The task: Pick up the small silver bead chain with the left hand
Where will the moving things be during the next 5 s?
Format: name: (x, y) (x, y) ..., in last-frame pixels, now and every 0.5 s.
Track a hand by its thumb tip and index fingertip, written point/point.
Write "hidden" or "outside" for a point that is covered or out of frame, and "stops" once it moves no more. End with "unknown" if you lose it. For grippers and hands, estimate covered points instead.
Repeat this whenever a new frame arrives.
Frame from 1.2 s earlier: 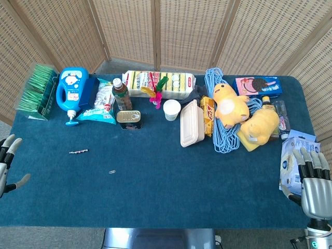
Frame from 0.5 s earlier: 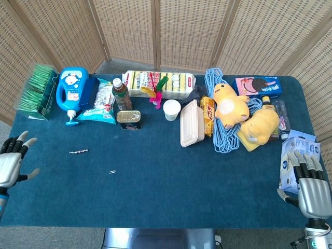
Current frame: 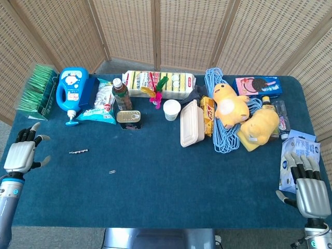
left hand: (49, 157)/(49, 138) (52, 156)/(51, 145) (61, 157)/(61, 148) (67, 156)/(67, 147) (69, 156)/(69, 149) stops

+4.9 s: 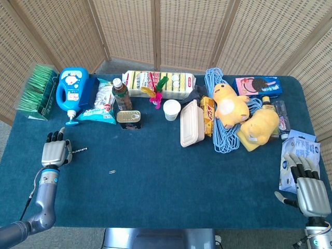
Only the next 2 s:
small silver bead chain: (78, 150) (79, 148) (73, 147) (86, 154) (93, 167)
left hand: (71, 154)/(70, 151) (70, 151)/(70, 148) (68, 149)/(68, 146) (81, 156)/(81, 153) (90, 169)/(91, 165)

